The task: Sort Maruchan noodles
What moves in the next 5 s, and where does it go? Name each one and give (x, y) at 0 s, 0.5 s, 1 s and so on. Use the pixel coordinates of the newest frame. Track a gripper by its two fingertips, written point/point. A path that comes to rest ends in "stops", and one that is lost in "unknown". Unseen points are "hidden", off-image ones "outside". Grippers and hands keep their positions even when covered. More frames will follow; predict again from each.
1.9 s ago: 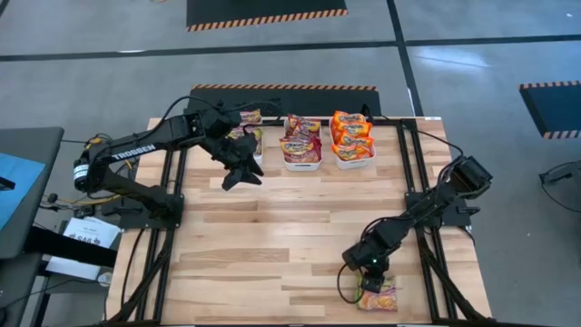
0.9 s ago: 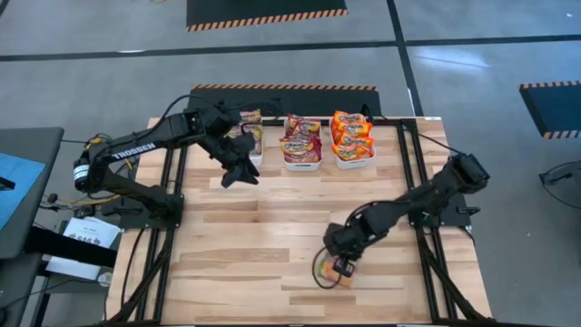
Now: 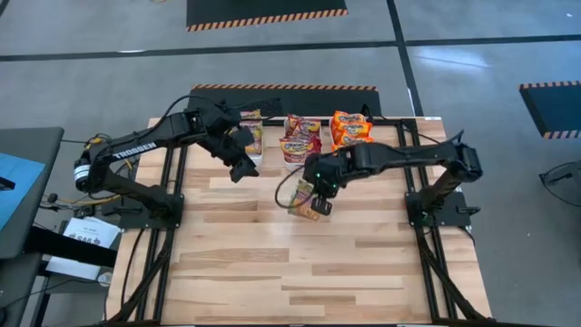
green Maruchan noodle packet: (307, 200) (306, 172) (305, 166) (304, 165) (302, 165) (298, 165) (272, 152) (252, 145) stops
robot's left gripper: (255, 166)/(258, 173) (274, 157)/(281, 161) (293, 156)/(299, 159) (296, 156)/(301, 158) (297, 156)/(300, 158) (297, 158)/(299, 160) (266, 147)/(269, 149) (240, 136)/(244, 138) (238, 140)/(242, 142) (239, 150)/(242, 152) (238, 152)/(241, 153)
robot's right gripper: (313, 192)/(313, 192) (312, 164)/(312, 164) (311, 156)/(312, 156) (311, 157)/(311, 157) (309, 153)/(309, 153) (311, 160)/(313, 153) (324, 145)/(327, 134) (335, 133)/(339, 123) (336, 129)/(341, 120) stops

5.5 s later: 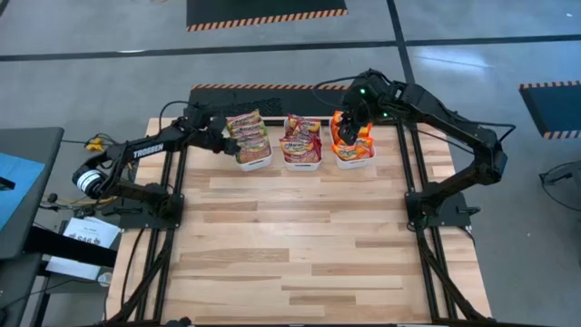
robot's left gripper: (237, 148)/(241, 149) (242, 153)/(245, 153) (240, 138)/(242, 138) (254, 158)/(256, 159) (249, 171)/(252, 172) (234, 162)/(238, 162) (237, 165)/(241, 165) (241, 154)/(244, 155) (232, 178)/(232, 183) (218, 192)/(217, 197) (228, 201)/(227, 206)
robot's right gripper: (336, 125)/(341, 116) (337, 124)/(342, 115) (338, 125)/(343, 117) (338, 126)/(344, 117) (338, 126)/(343, 117) (338, 126)/(344, 117) (339, 129)/(344, 120) (325, 140)/(328, 131) (333, 162)/(331, 150) (346, 174)/(345, 162) (340, 180)/(338, 169)

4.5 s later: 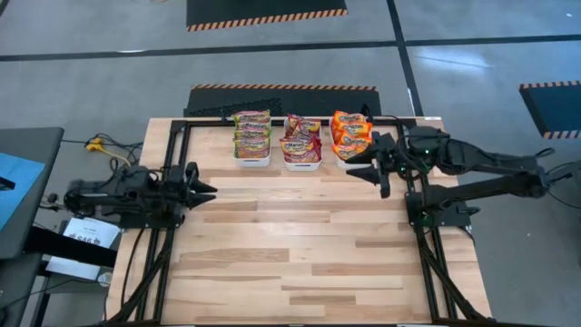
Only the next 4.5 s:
robot's left gripper: (218, 191)/(217, 196) (227, 201)/(226, 206) stops
robot's right gripper: (346, 173)/(345, 162) (341, 179)/(339, 167) (345, 190)/(343, 179) (364, 189)/(362, 179) (362, 192)/(361, 182) (361, 187)/(361, 177) stops

